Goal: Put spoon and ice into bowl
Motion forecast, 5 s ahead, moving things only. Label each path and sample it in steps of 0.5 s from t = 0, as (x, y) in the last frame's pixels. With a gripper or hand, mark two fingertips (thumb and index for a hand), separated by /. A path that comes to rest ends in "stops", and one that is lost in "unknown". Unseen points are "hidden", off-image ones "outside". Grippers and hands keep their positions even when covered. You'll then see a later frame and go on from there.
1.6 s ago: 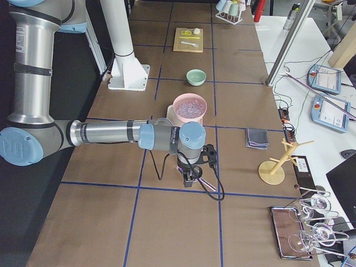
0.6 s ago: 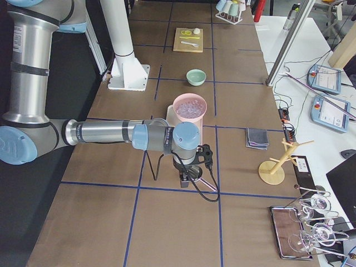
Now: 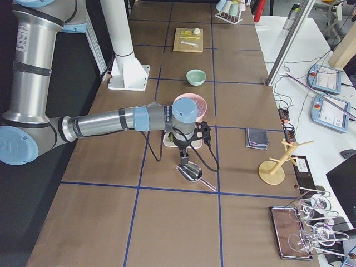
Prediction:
white spoon: (190, 44) (190, 44) (190, 44) (190, 44) (190, 44) (190, 44) (190, 44) (190, 44) (190, 45) (191, 46) (190, 55)
robot's left gripper: outside outside outside (199, 9)/(197, 13) (199, 28)/(196, 33) (196, 38)/(191, 43) (194, 40)/(190, 44) (193, 41)/(190, 44) (190, 43)/(190, 44) (191, 44)/(190, 45) (190, 51)/(190, 52)
robot's right gripper: (180, 146)/(183, 164) (183, 121)/(185, 137) (185, 115)/(187, 130) stops

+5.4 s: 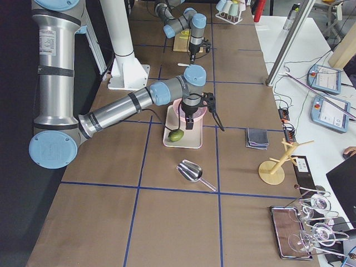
white spoon: (188, 65) hidden hidden hidden hidden hidden hidden hidden hidden hidden (191, 77)
clear ice cube: hidden hidden hidden hidden (191, 114) (191, 114) (191, 114) (191, 114) (190, 110) (190, 105) (190, 93)
human hand: (349, 157)/(343, 153) (349, 157)/(343, 152) (349, 156)/(343, 152) (350, 156)/(343, 152) (351, 155)/(345, 152) (350, 156)/(344, 152) (351, 155)/(344, 152) (351, 155)/(344, 151) (351, 153)/(345, 151) (352, 151)/(345, 150) (352, 150)/(346, 150)
robot's left gripper: (190, 63)/(190, 64) (193, 70)/(192, 71) (194, 69)/(193, 74) (195, 58)/(194, 65) (194, 41)/(193, 47) (193, 29)/(192, 35) (193, 29)/(191, 35) (193, 29)/(191, 35) (193, 29)/(191, 35) (193, 29)/(192, 35) (194, 26)/(193, 31)
robot's right gripper: (186, 113)/(188, 128) (186, 112)/(188, 127) (187, 112)/(188, 127) (191, 99)/(191, 112) (193, 93)/(193, 104) (196, 96)/(195, 108) (193, 102)/(193, 113) (191, 105)/(191, 115) (189, 108)/(189, 115) (189, 107)/(189, 110) (190, 88)/(189, 91)

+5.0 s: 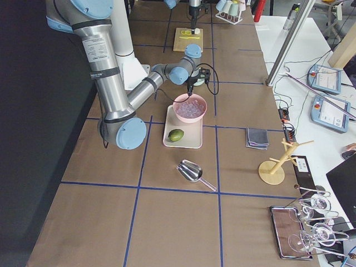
clear ice cube: (190, 95) (189, 81) (191, 81) (192, 81) (193, 81) hidden hidden (195, 81) stops
robot's left gripper: (194, 27)/(193, 32) (195, 19)/(193, 24) (195, 18)/(193, 23) (195, 18)/(193, 23) (196, 10)/(194, 15) outside/(196, 4) outside stops
robot's right gripper: (190, 90)/(189, 93) (192, 74)/(191, 77) (195, 71)/(194, 74) (196, 67)/(193, 76) (200, 73)/(196, 84) (204, 90)/(201, 103) (199, 122)/(199, 137) (189, 151)/(192, 168) (180, 170)/(183, 190) stops

